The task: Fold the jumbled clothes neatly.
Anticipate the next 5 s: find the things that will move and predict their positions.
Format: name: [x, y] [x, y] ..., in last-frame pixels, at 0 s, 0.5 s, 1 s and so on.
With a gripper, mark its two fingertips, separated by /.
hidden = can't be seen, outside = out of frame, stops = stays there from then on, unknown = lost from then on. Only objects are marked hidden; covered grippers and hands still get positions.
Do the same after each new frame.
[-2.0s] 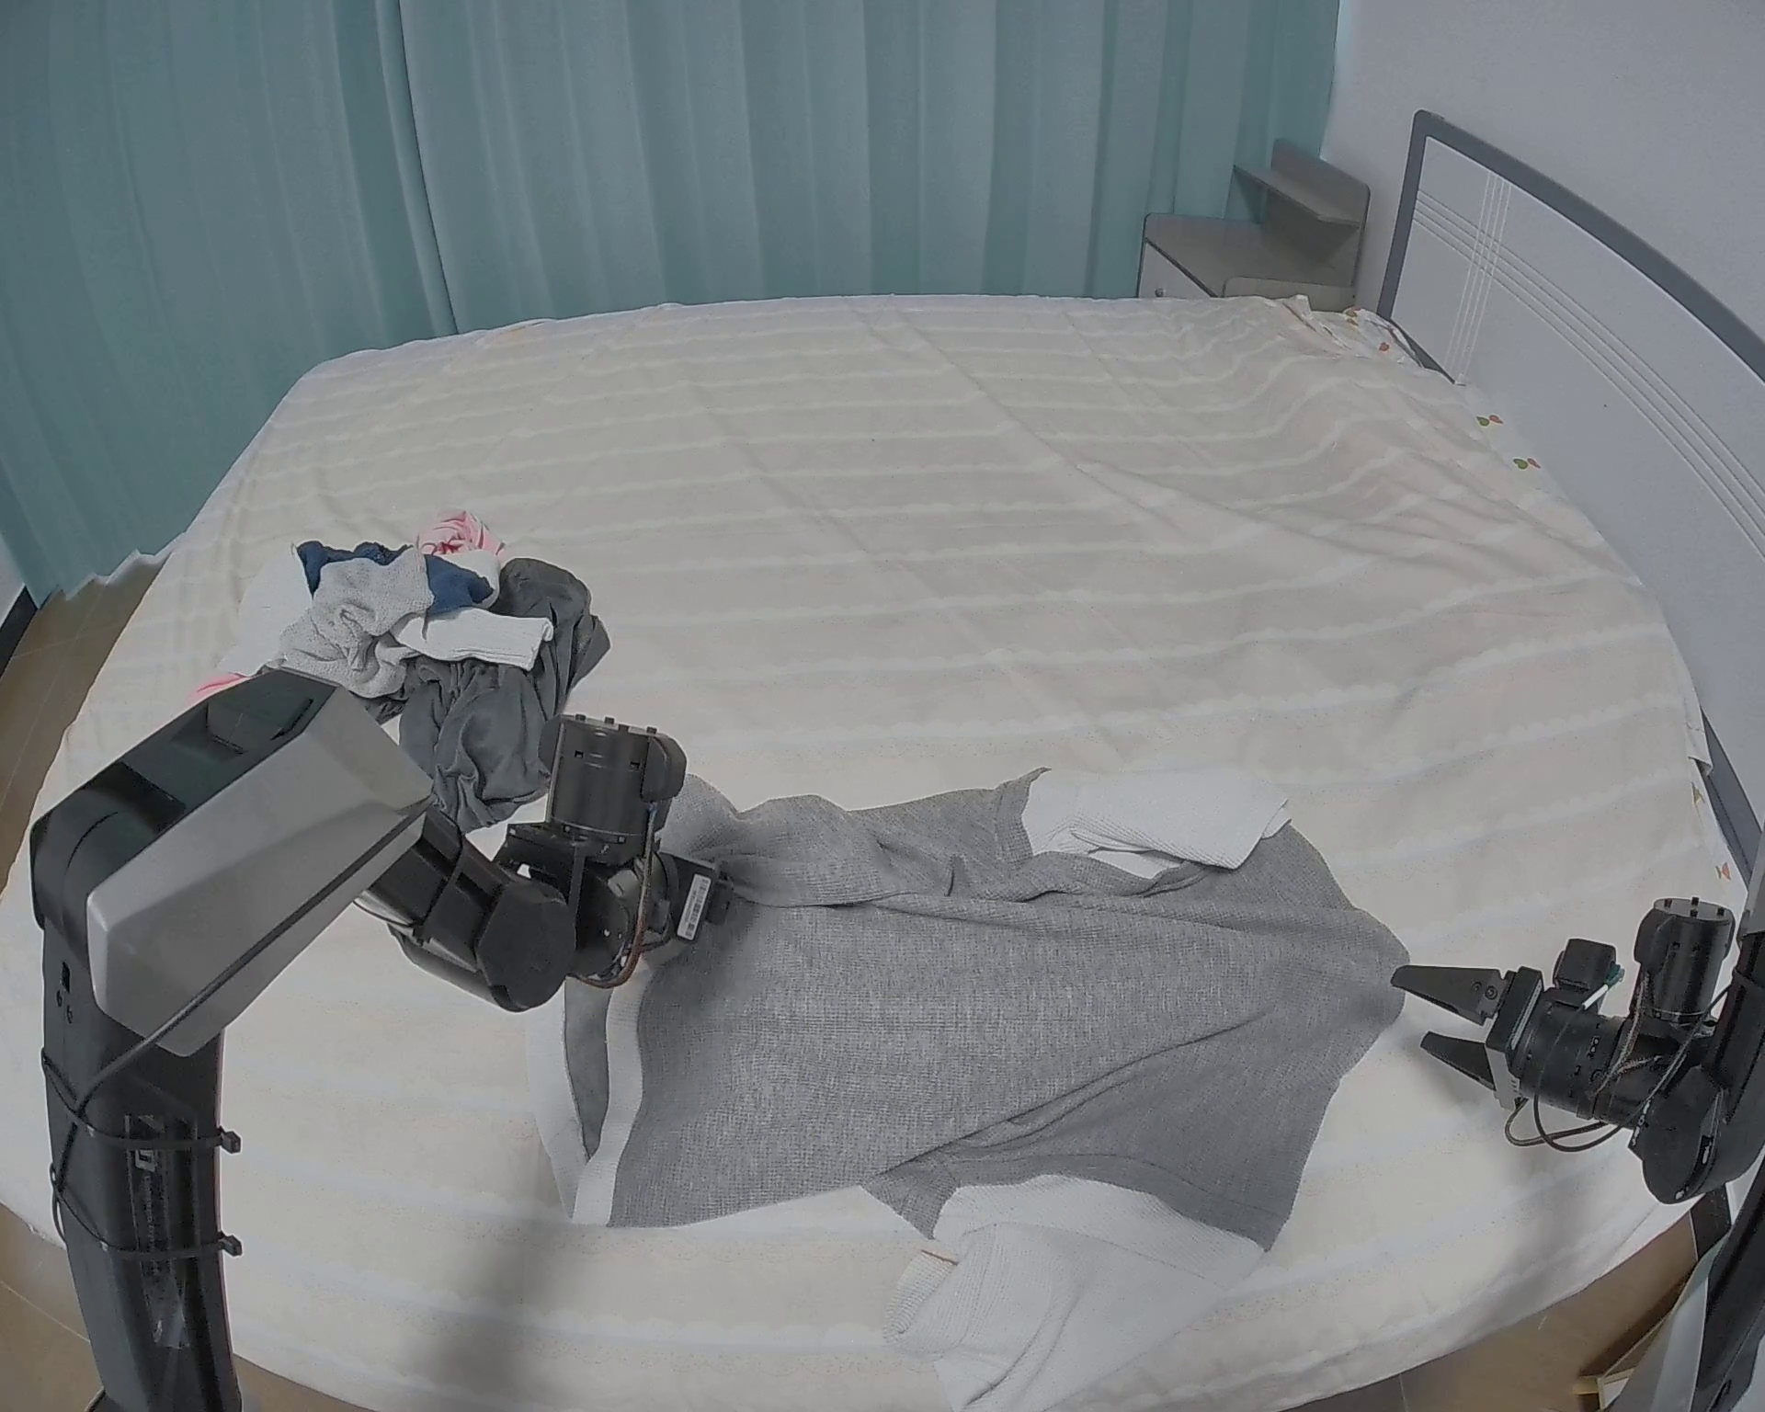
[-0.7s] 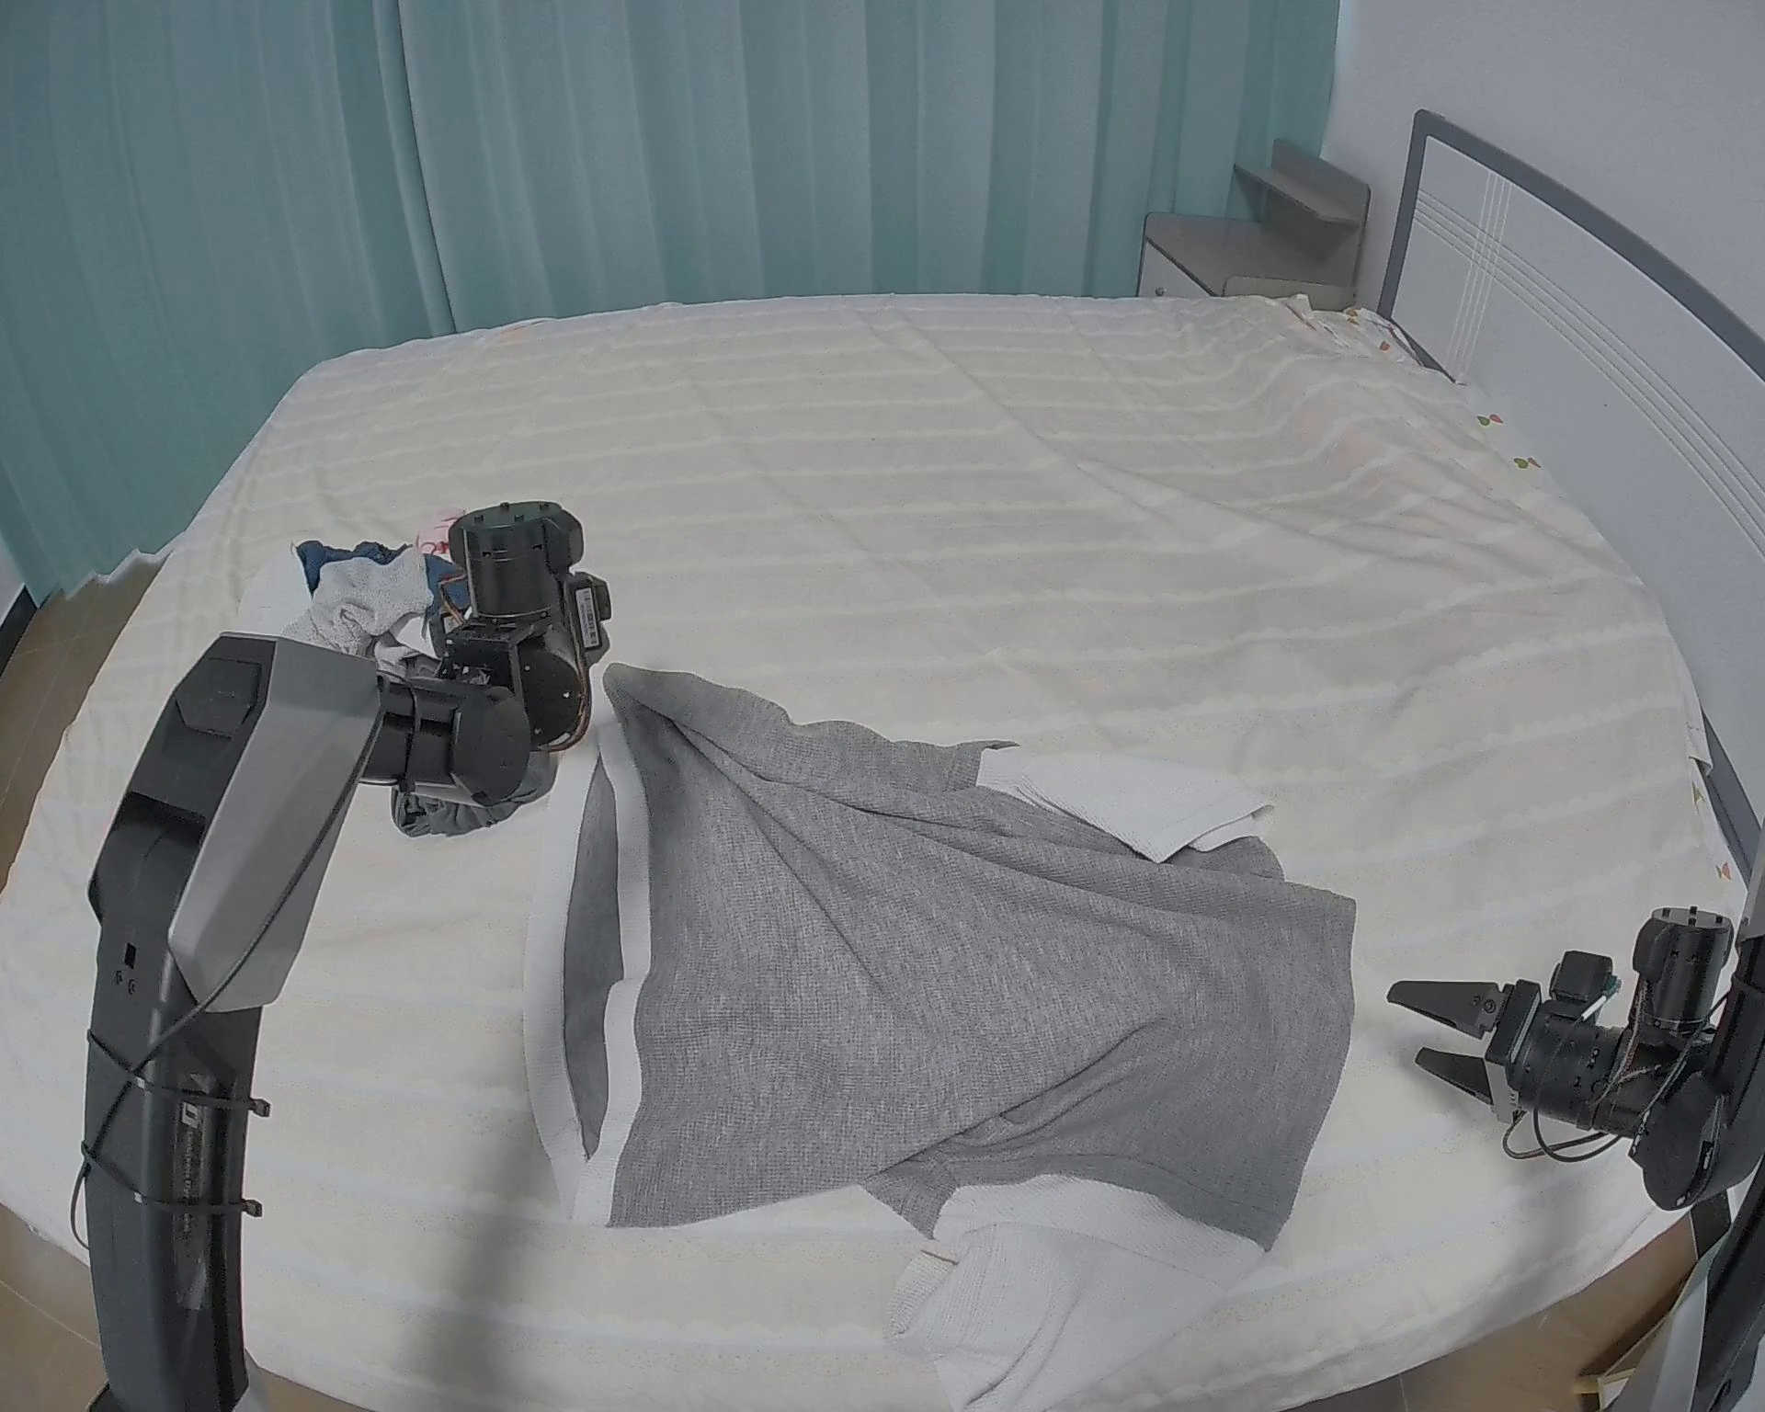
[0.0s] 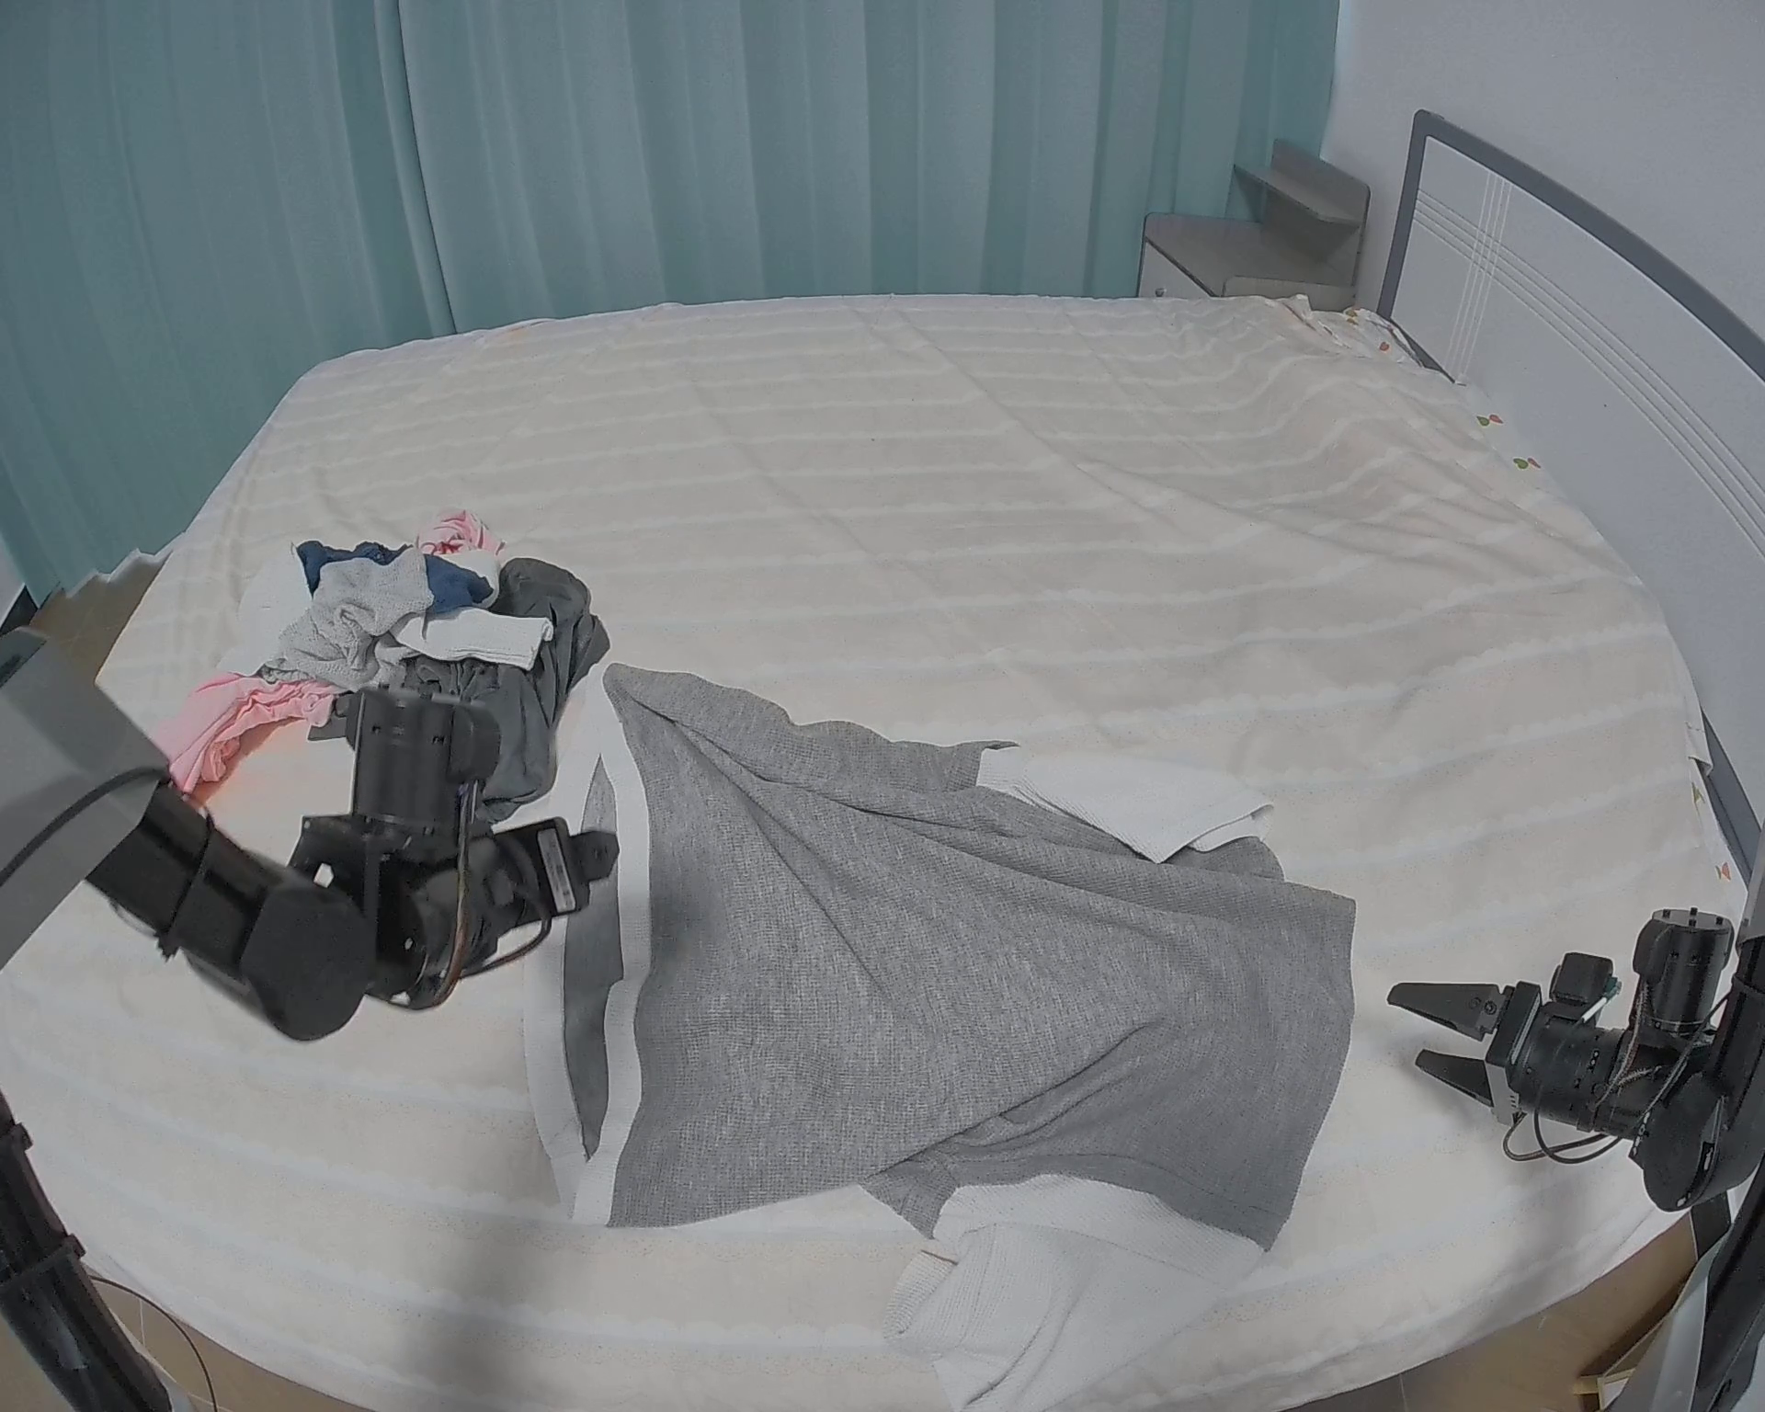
robot's left gripper: [468, 893]/[596, 857] [499, 1208]/[620, 1185] [522, 1089]/[624, 1048] [555, 998]/[648, 948] [585, 960]/[674, 911] [597, 959]/[684, 911] [643, 946]/[647, 944] [595, 946]/[598, 944] [574, 963]/[646, 920] [599, 953]/[684, 905] [623, 942]/[626, 940]

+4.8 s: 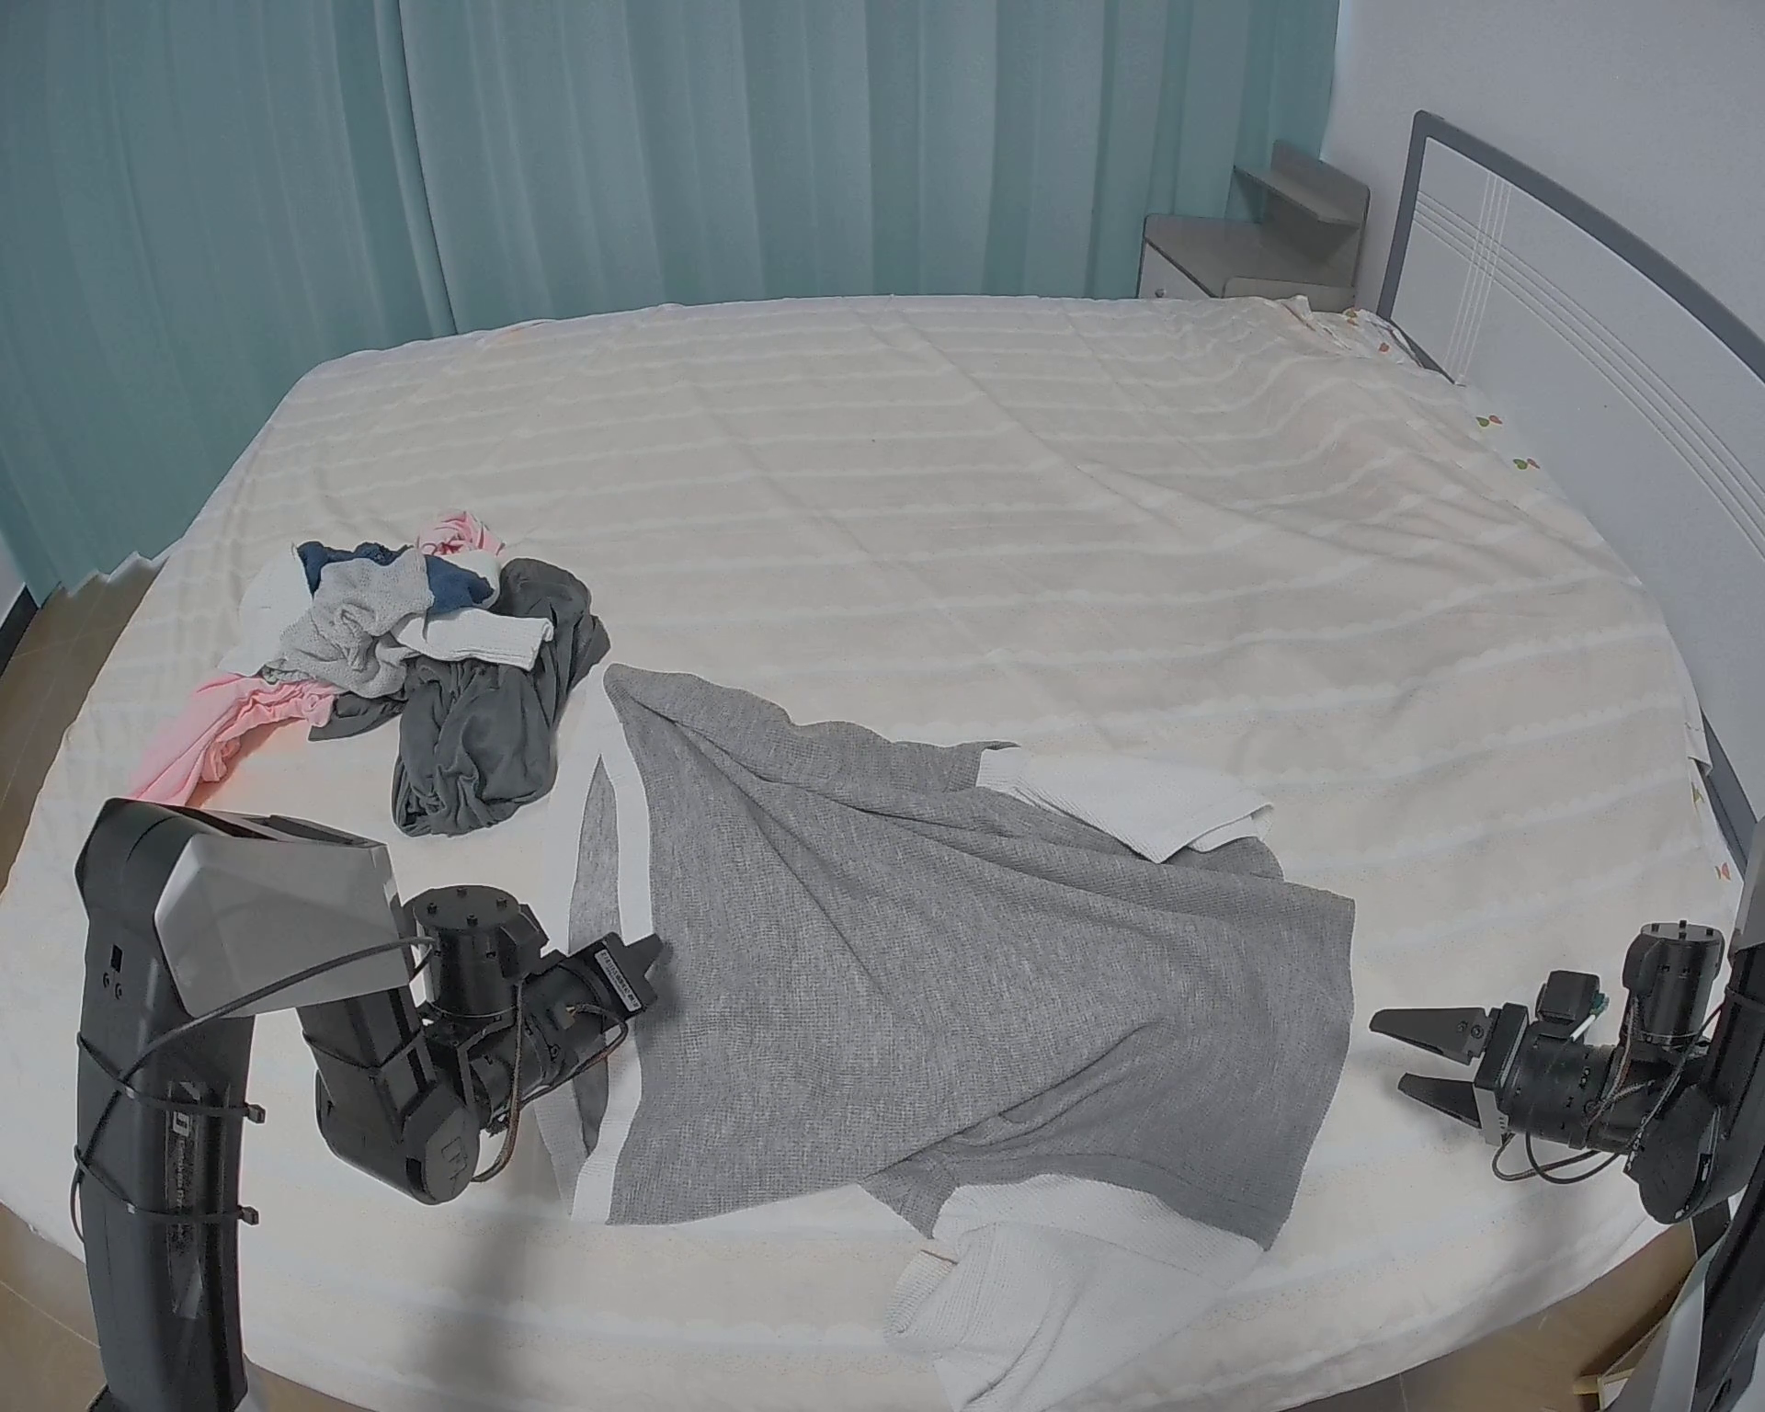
robot's left gripper: [628, 942]/[643, 934] [598, 950]/[601, 948] [576, 943]/[579, 941] [497, 949]/[500, 947] [429, 985]/[432, 983] [386, 1004]/[389, 1002] [388, 999]/[390, 997] [382, 955]/[383, 951] [384, 929]/[384, 925] stops
robot's right gripper: [1377, 1010]/[1404, 1070] [1377, 1010]/[1404, 1070] [1376, 1011]/[1404, 1071] [1374, 1015]/[1402, 1074] [1374, 1017]/[1401, 1077] [1374, 1017]/[1402, 1076] [1374, 1004]/[1402, 1064] [1254, 803]/[1292, 877] [1159, 764]/[1213, 842] [1138, 755]/[1191, 829] [1113, 603]/[1164, 681]

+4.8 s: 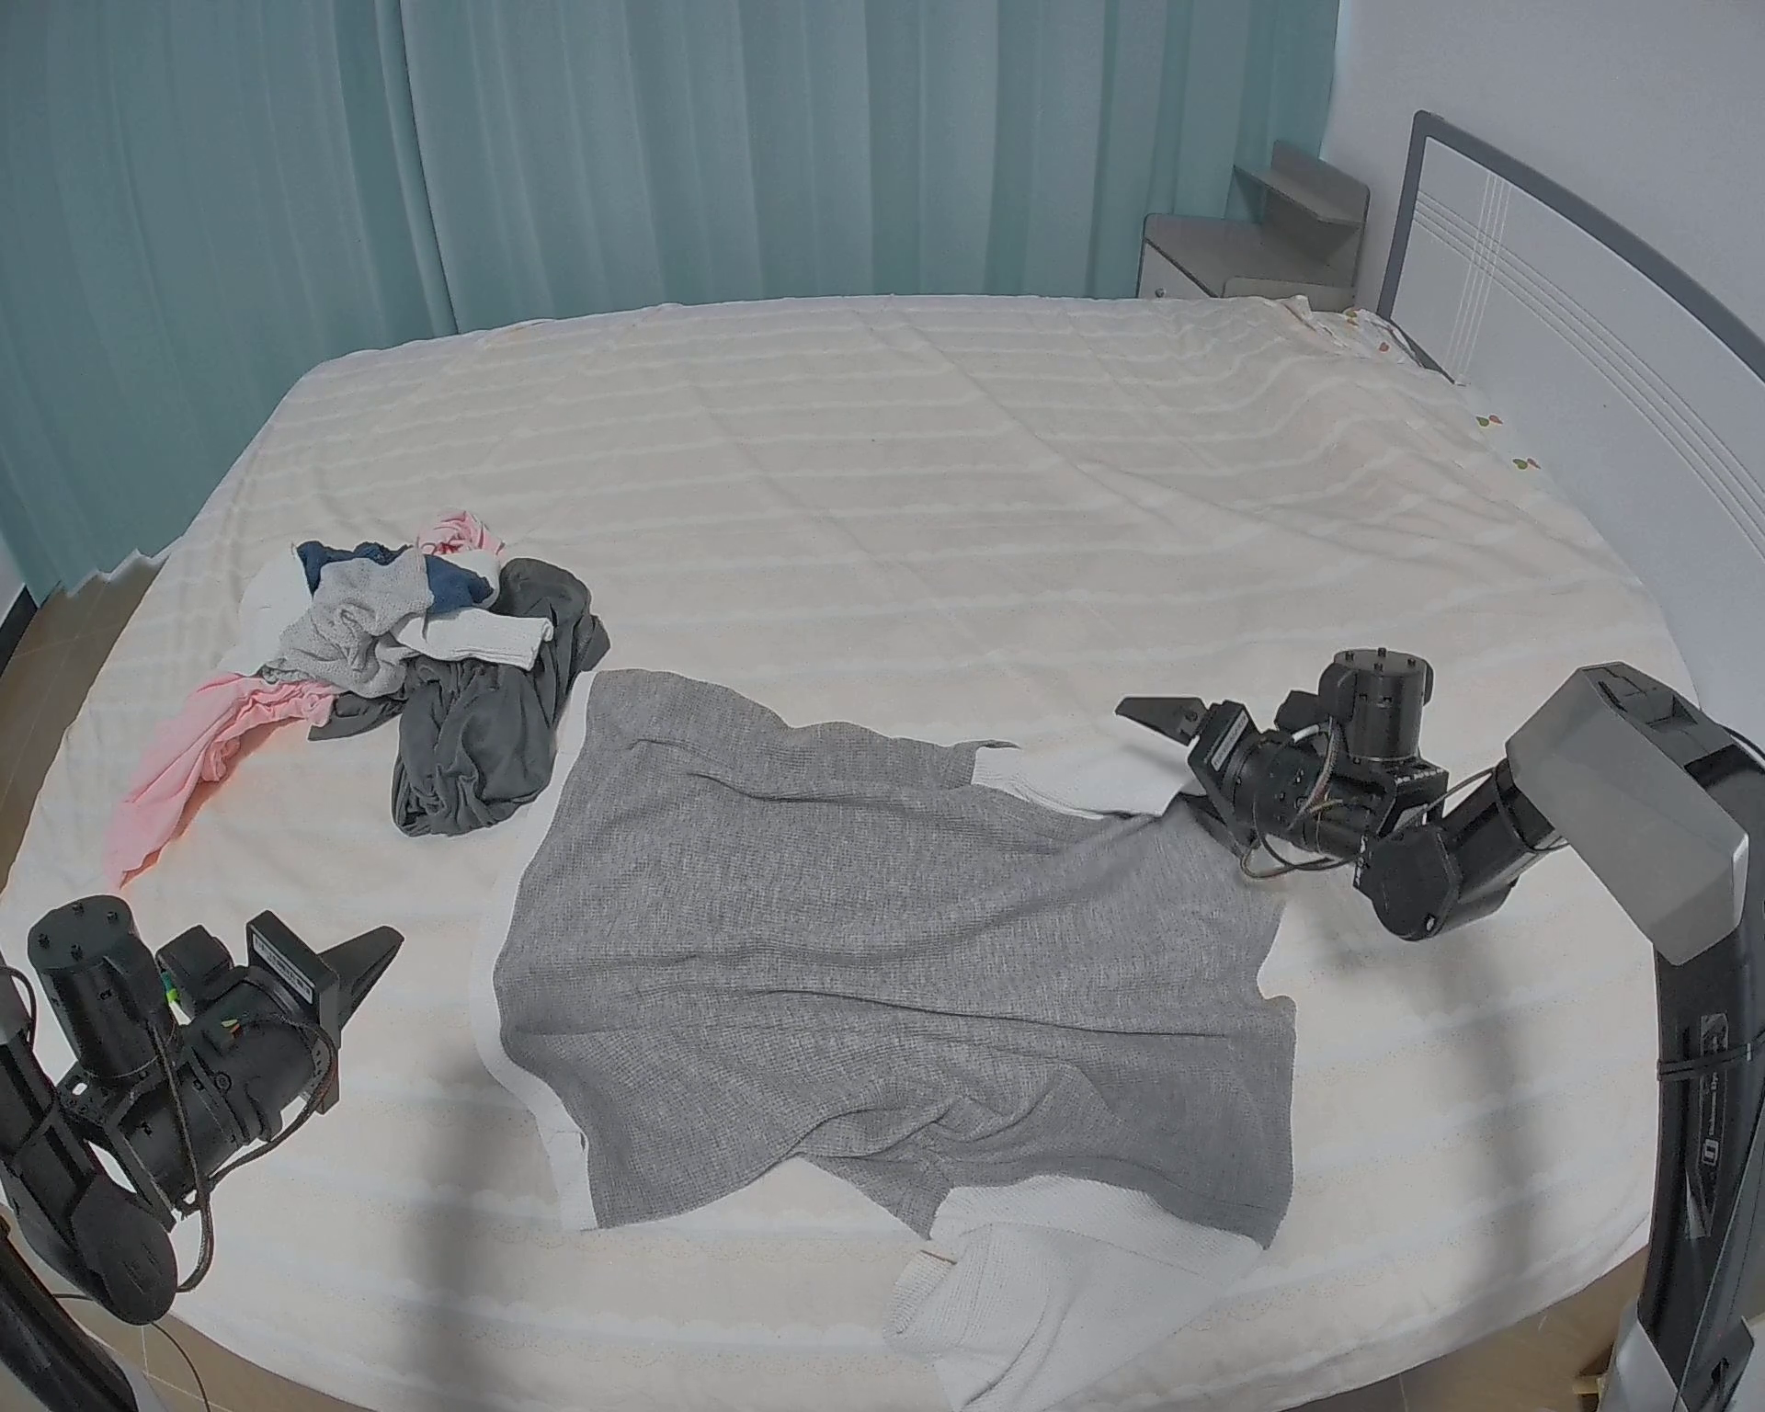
gray T-shirt with white sleeves: [902, 1001] [906, 995] [909, 989] [910, 985] [910, 985] [910, 985] [910, 985] [910, 985] [914, 985] [933, 985] [937, 985]
robot's right gripper: [1117, 683]/[1169, 758] [1129, 560]/[1184, 641] [1137, 566]/[1186, 653] [1189, 517]/[1235, 610] [1221, 533]/[1270, 623] [1286, 811]/[1330, 867] [1246, 916]/[1291, 949] [1192, 903]/[1246, 931] [1235, 896]/[1237, 897] [1324, 851]/[1326, 853] [1331, 827]/[1359, 847]

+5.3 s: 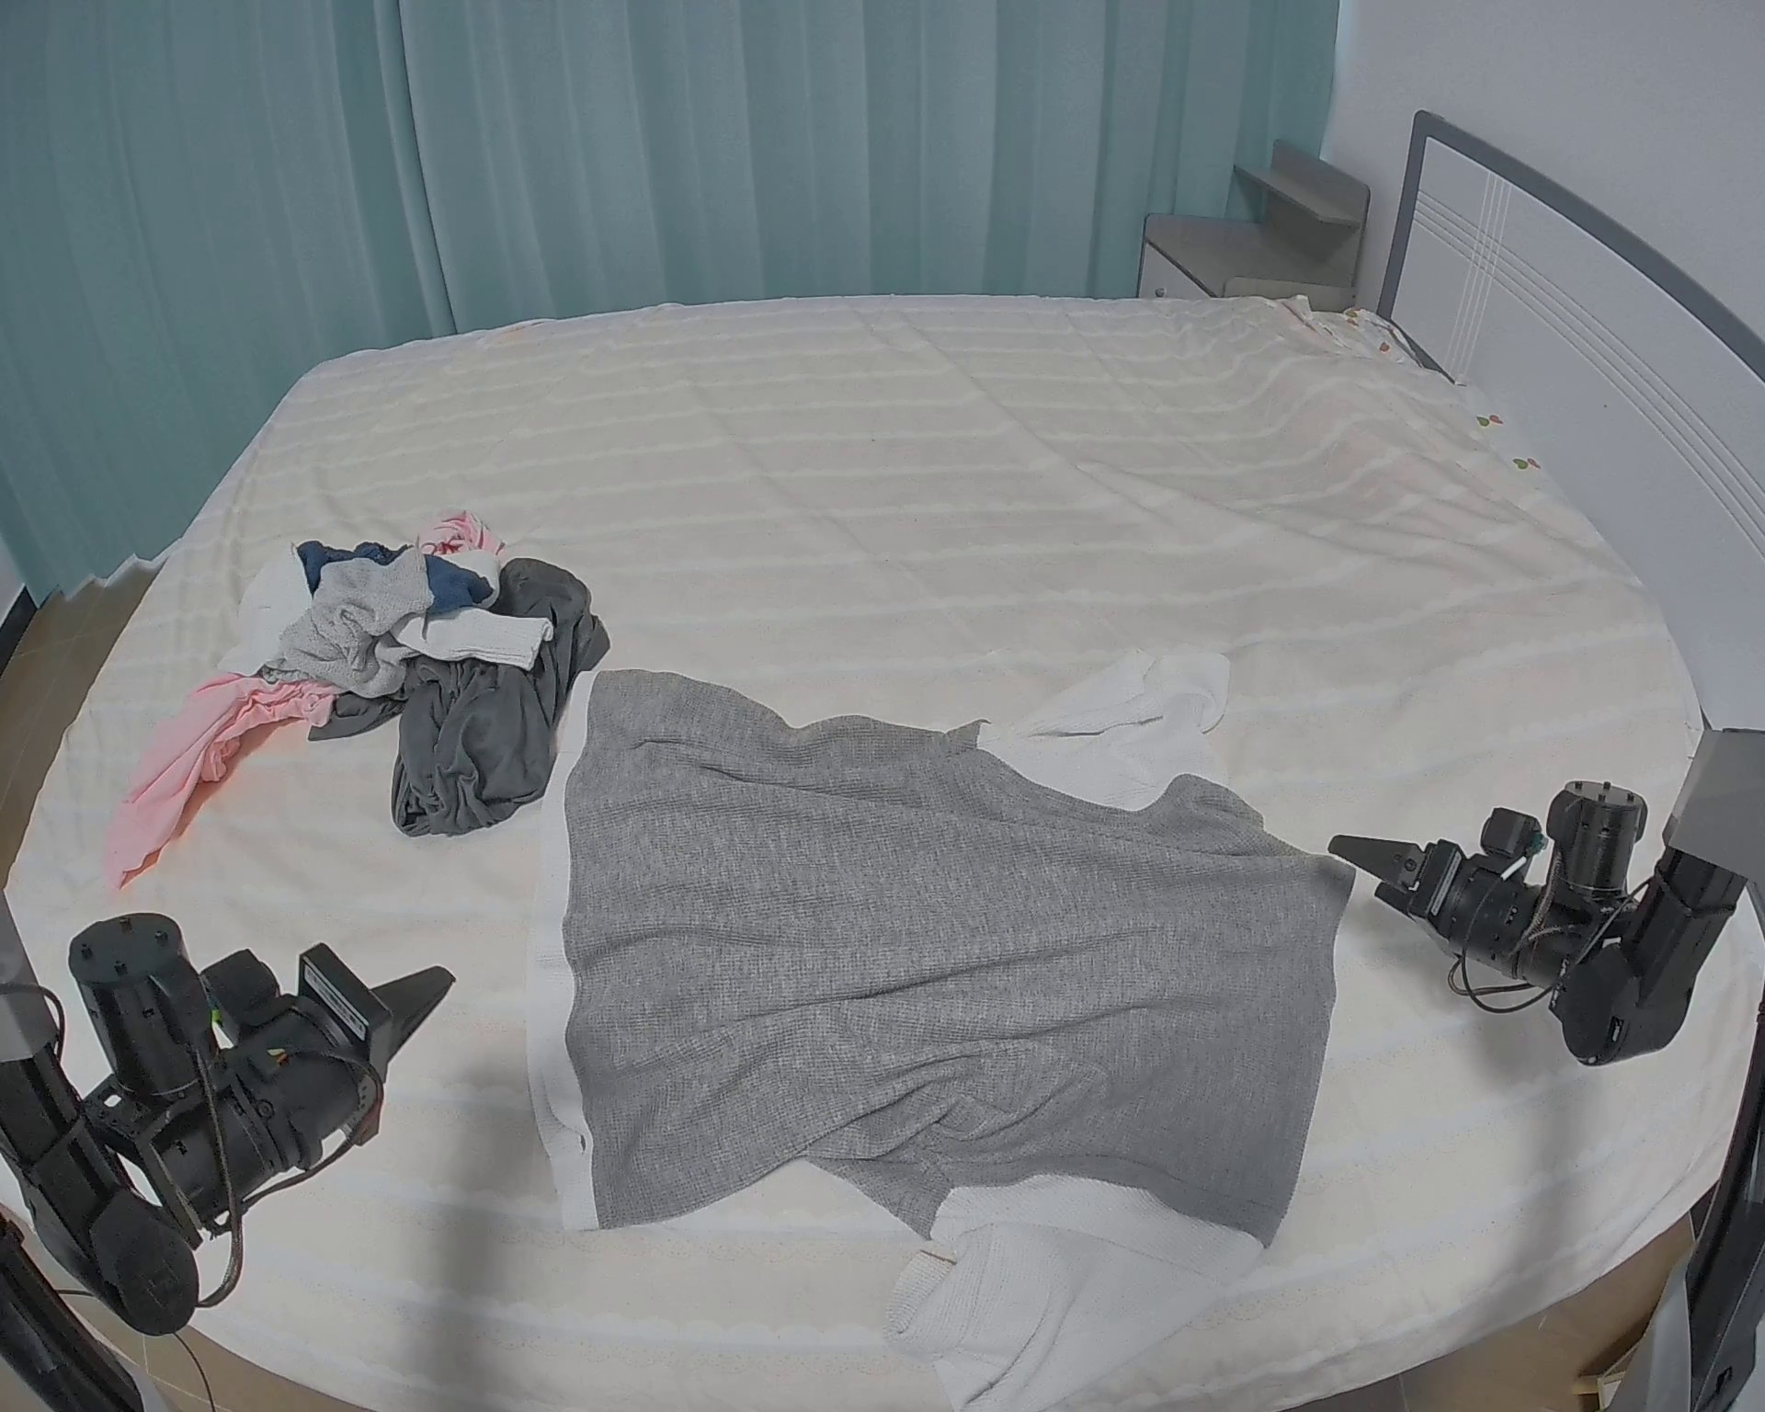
gray T-shirt with white sleeves: [935, 985] [935, 985] [940, 940] [939, 905] [938, 870] [938, 863] [938, 863] [937, 863] [932, 864] [917, 868] [913, 867]
robot's left gripper: [449, 982]/[450, 978] [552, 1059]/[555, 1055] [581, 1101]/[583, 1098] [610, 1126]/[613, 1123] [638, 1094]/[641, 1091] [611, 1107]/[686, 1023] [613, 1068]/[683, 981] [626, 1049]/[670, 1003] [571, 1042]/[575, 1038] [481, 1002]/[485, 998] [488, 986]/[492, 981]
robot's right gripper: [1337, 838]/[1381, 884] [1354, 944]/[1392, 994] [1315, 1031]/[1357, 1076] [1315, 1041]/[1357, 1086] [1318, 1039]/[1359, 1084] [1315, 1041]/[1357, 1085] [1315, 1040]/[1357, 1084] [1317, 1037]/[1359, 1081] [1316, 1038]/[1358, 1083] [1295, 1072]/[1341, 1110] [1167, 1206]/[1242, 1214]

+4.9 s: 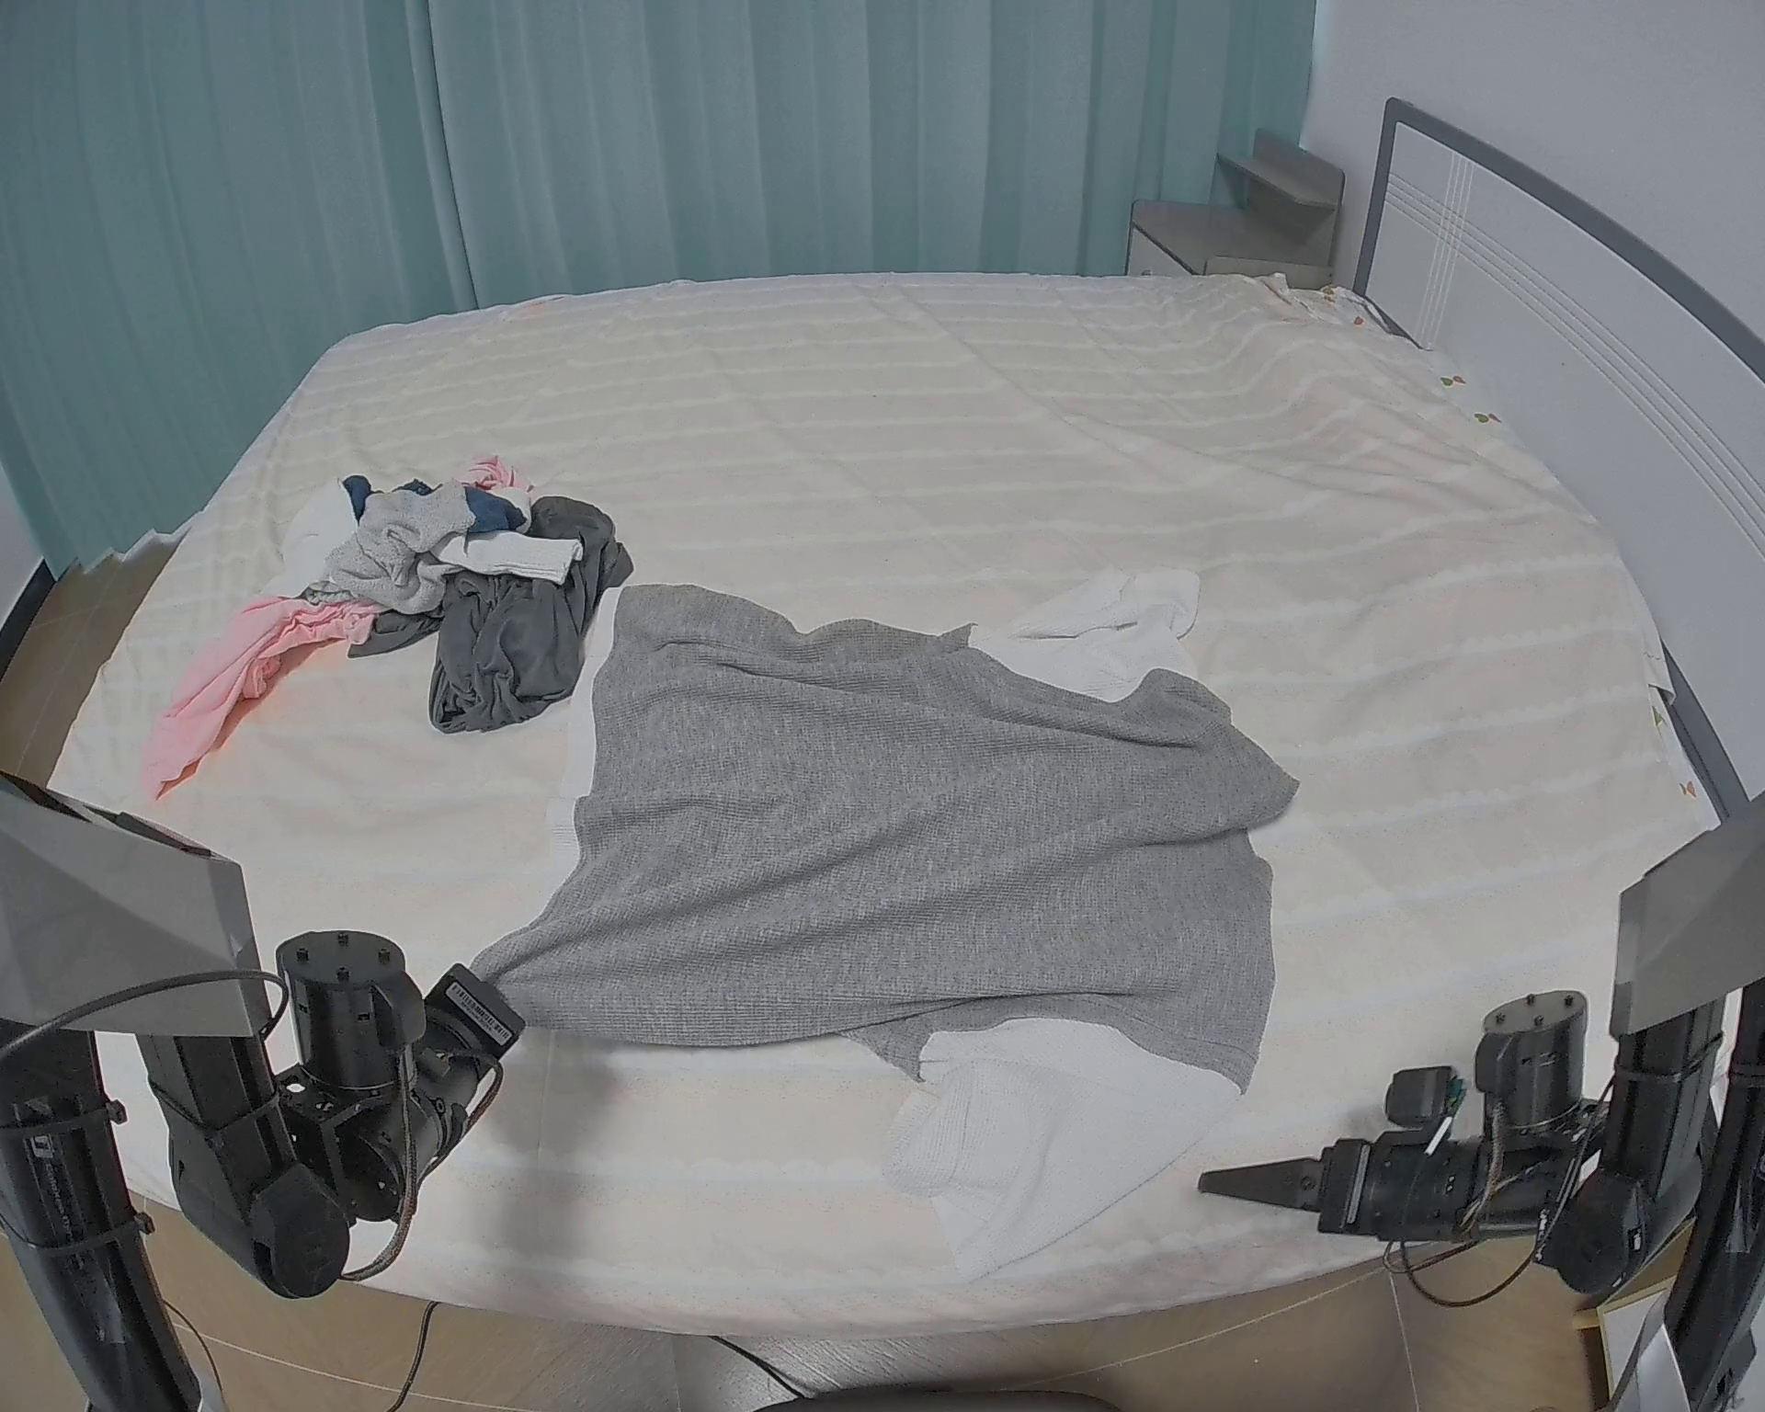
robot's left gripper: [482, 987]/[486, 982] [500, 982]/[503, 977] [501, 990]/[505, 985] [500, 989]/[503, 984] [501, 997]/[505, 992] [499, 1017]/[503, 1012] [505, 1022]/[509, 1017] [503, 1023]/[507, 1018] [508, 1033]/[513, 1029] [497, 1021]/[502, 1016] [471, 1008]/[476, 1004]
robot's right gripper: [1193, 1184]/[1263, 1195] [1060, 1221]/[1143, 1231] [1077, 1208]/[1080, 1209] [1135, 1205]/[1138, 1206] [1106, 1238]/[1184, 1241] [1030, 1164]/[1117, 1172] [1057, 1117]/[1068, 1119] [1103, 1125]/[1108, 1126] [1197, 1132]/[1201, 1134] [1252, 1120]/[1255, 1123] [1288, 1106]/[1291, 1109]

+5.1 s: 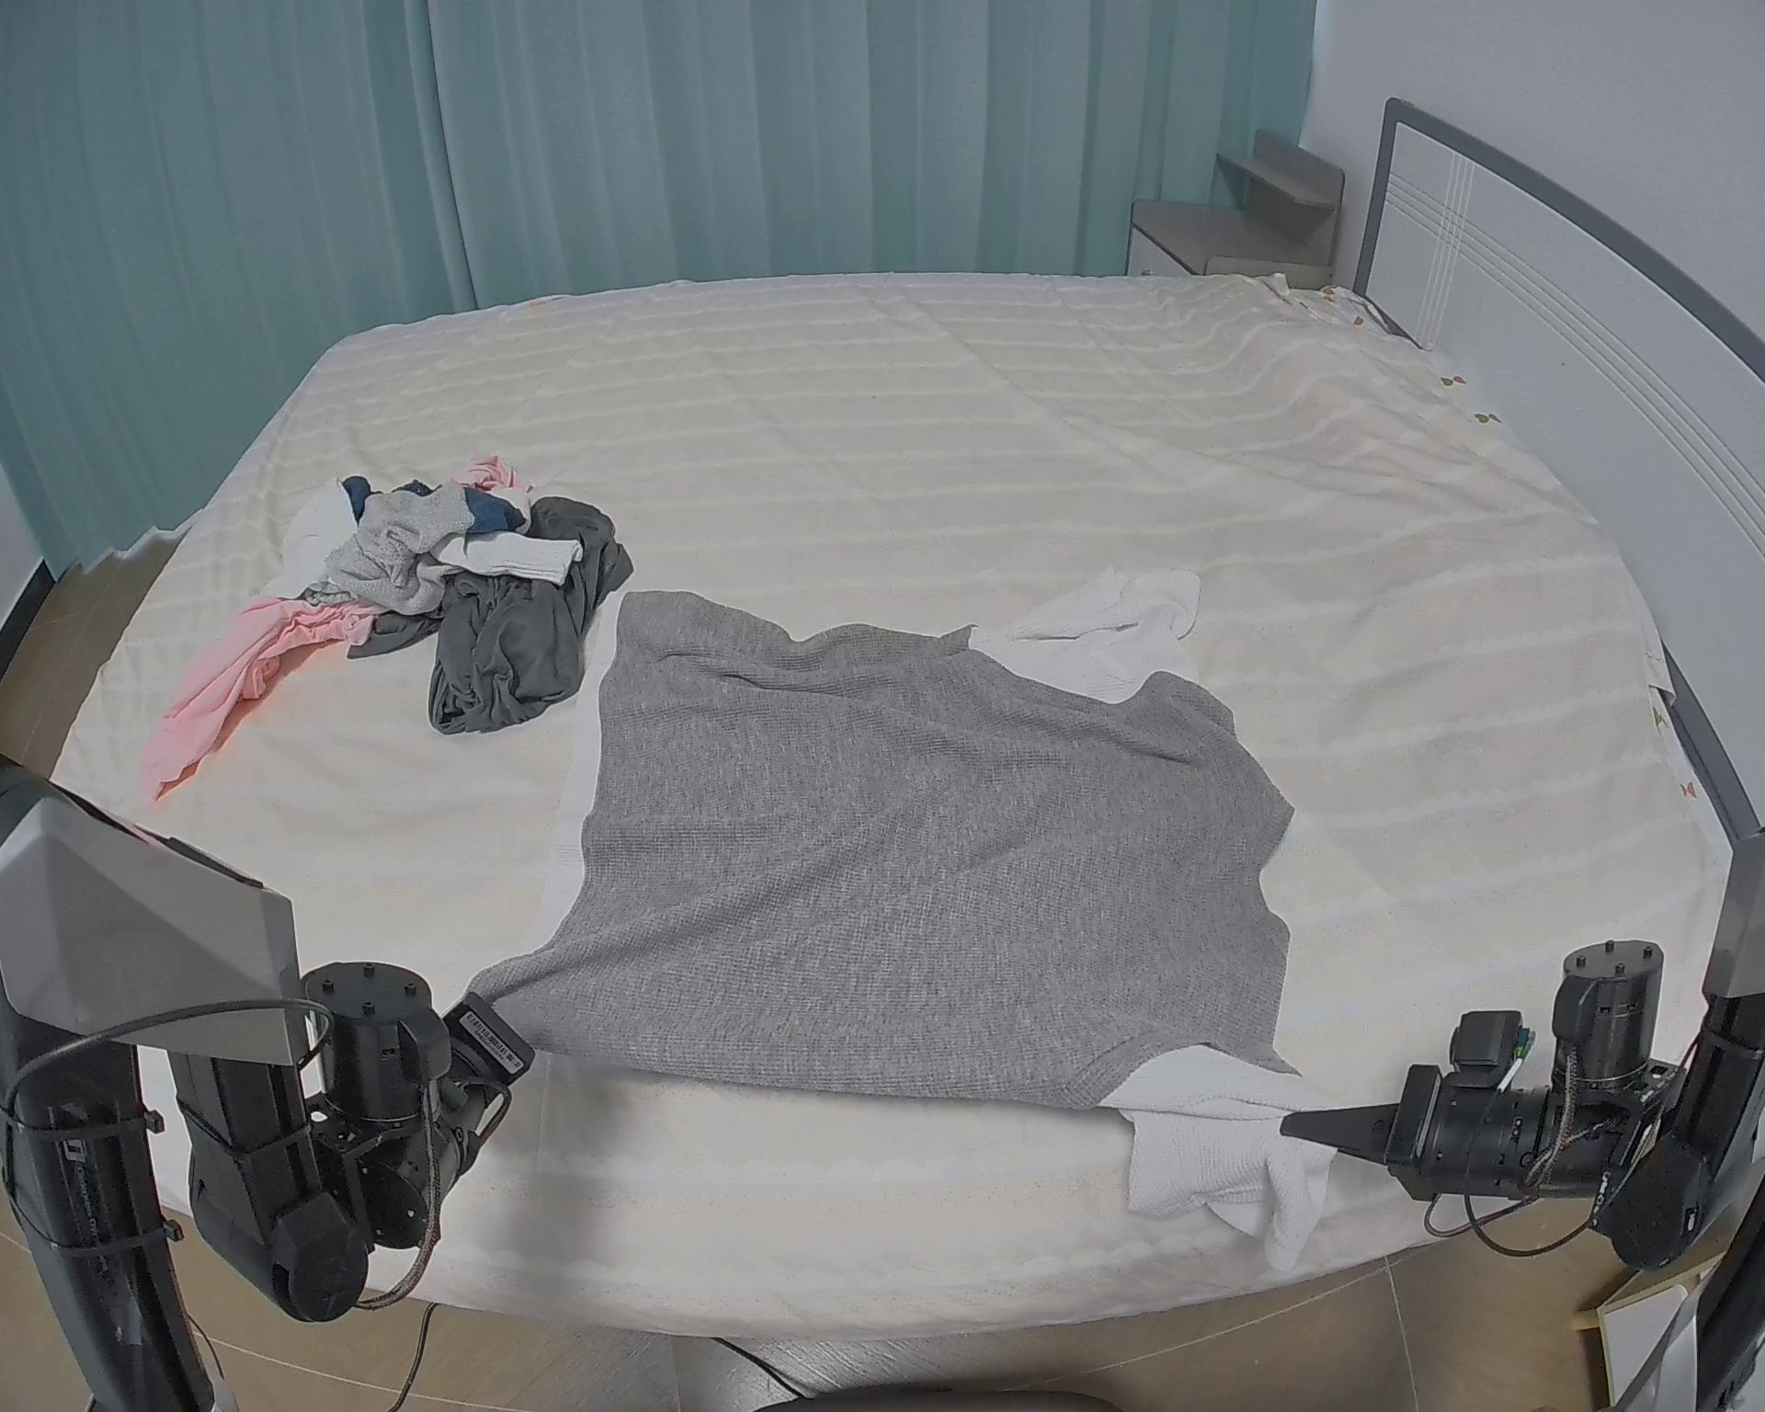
gray T-shirt with white sleeves: [932, 885] [924, 921] [924, 938] [918, 938] [918, 938] [918, 938] [918, 938] [932, 935] [957, 929] stops
robot's left gripper: [465, 1007]/[469, 1003] [457, 1038]/[462, 1034] [470, 1097]/[475, 1093] [442, 1139]/[520, 1085] [434, 1149]/[527, 1091] [453, 1178]/[543, 1122] [449, 1172]/[538, 1116] [444, 1167]/[533, 1111] [444, 1169]/[533, 1113] [442, 1160]/[531, 1104] [429, 1130]/[517, 1069]
robot's right gripper: [1287, 1117]/[1290, 1120] [1269, 1203]/[1272, 1205] [1258, 1241]/[1262, 1243] [1240, 1198]/[1304, 1228] [1282, 961]/[1336, 1011] [1214, 923]/[1278, 981] [1221, 980]/[1232, 992] [1284, 989]/[1287, 993] [1341, 996]/[1344, 1000] [1355, 1002]/[1359, 1008] [1347, 956]/[1396, 1020]

